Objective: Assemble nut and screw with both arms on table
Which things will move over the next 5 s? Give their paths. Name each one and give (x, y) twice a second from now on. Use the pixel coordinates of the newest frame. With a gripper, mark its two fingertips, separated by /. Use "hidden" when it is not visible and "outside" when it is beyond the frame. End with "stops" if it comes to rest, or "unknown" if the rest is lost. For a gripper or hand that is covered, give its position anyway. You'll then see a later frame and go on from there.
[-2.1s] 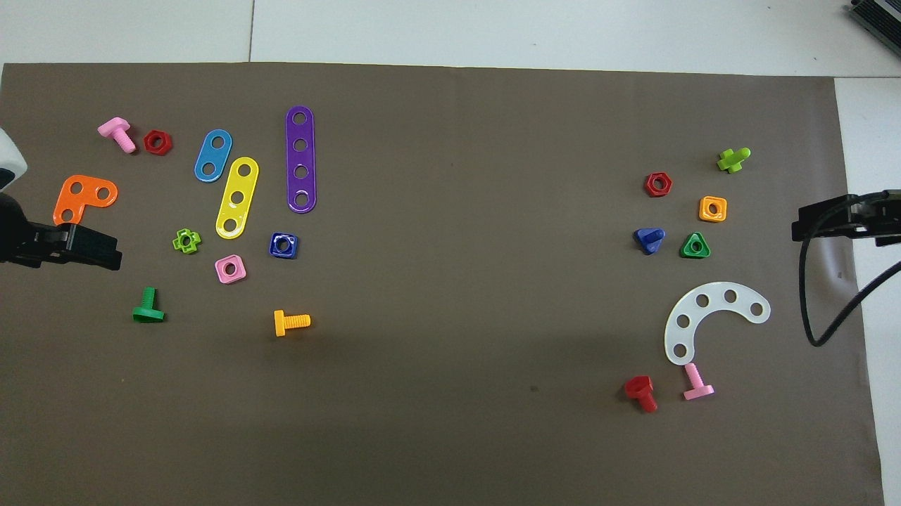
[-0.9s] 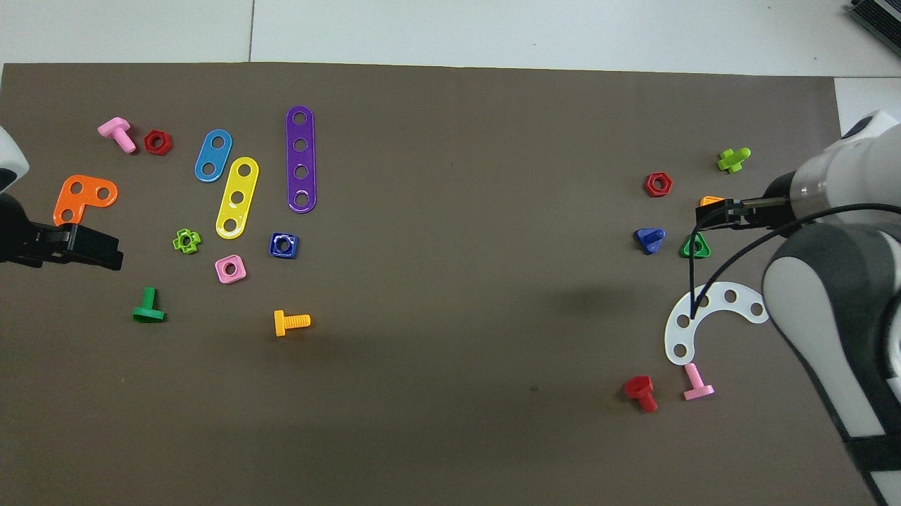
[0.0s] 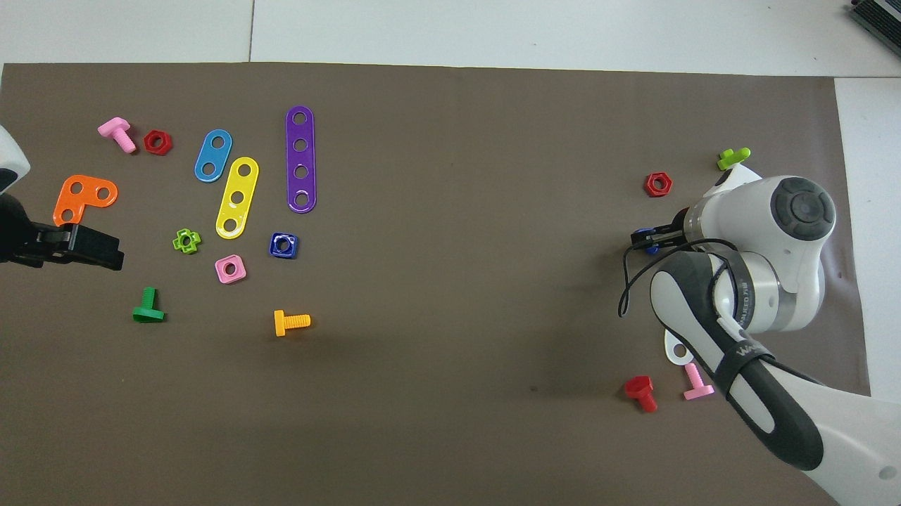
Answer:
blue triangular-head screw: (649, 240) (649, 240) (647, 233) (621, 220) (553, 221) hidden hidden hidden (425, 261) stops
robot's left gripper: (113, 259)/(38, 258) (113, 259)/(38, 258) (113, 259)/(38, 257) (113, 258)/(38, 257) (113, 258)/(38, 256) (110, 255)/(35, 254) (113, 254)/(38, 253) (175, 242)/(102, 242) (256, 220)/(194, 218) (294, 225)/(243, 224) (302, 237)/(258, 236)
robot's right gripper: (683, 233)/(642, 240) (668, 238)/(646, 242) (658, 237)/(648, 239) (648, 217)/(637, 217) (525, 228)/(513, 226) (441, 258)/(430, 256) (433, 263)/(423, 260) (452, 257)/(408, 244) (600, 190)/(541, 173) (796, 210)/(727, 194) (883, 233)/(807, 223)

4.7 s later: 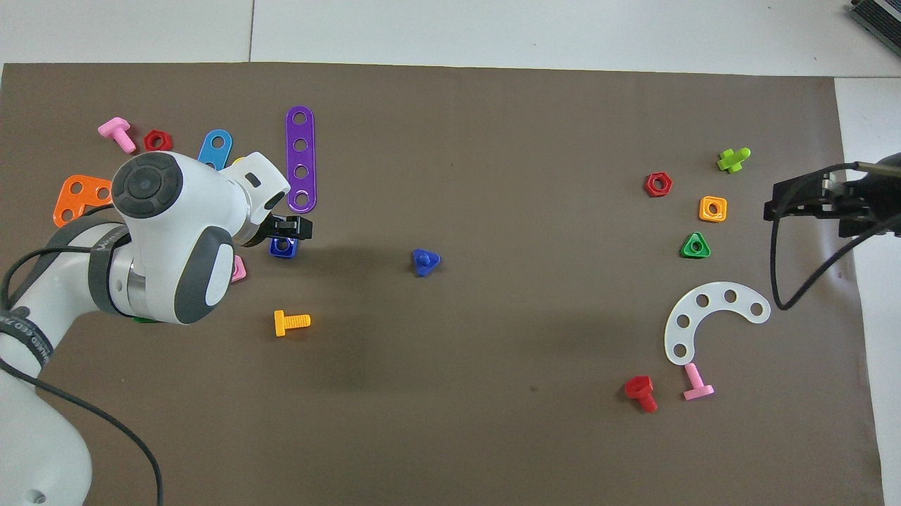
blue square nut: (284, 246) (284, 246) (284, 246) (284, 246) (284, 246) (284, 246) (284, 242) (338, 245) hidden hidden hidden
robot's left gripper: (299, 231)/(251, 229) (302, 238)/(259, 236) (302, 243)/(262, 240) (299, 243)/(263, 239) (297, 243)/(264, 239) (294, 244)/(268, 241) (294, 238)/(270, 235) (348, 241)/(323, 242) (399, 244)/(373, 247) (423, 248)/(397, 252) (432, 256)/(406, 260)
robot's right gripper: (842, 226)/(770, 212) (868, 231)/(790, 226) (866, 233)/(788, 227) (860, 240)/(782, 235) (865, 243)/(786, 239) stops

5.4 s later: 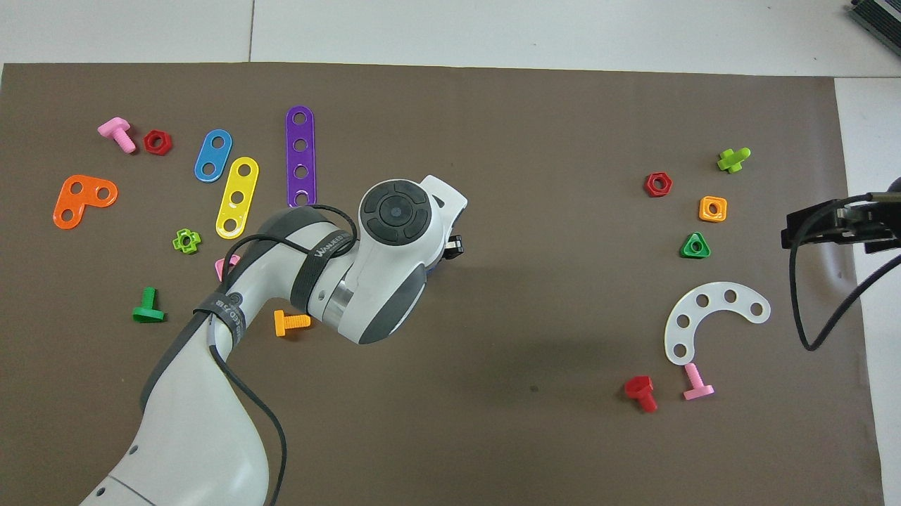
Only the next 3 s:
robot's left gripper: (433, 255)/(408, 259) (434, 253)/(409, 258) (442, 250)/(402, 258) (441, 247)/(396, 256) (370, 219)/(319, 225) (204, 210)/(139, 208) (139, 210)/(65, 209)

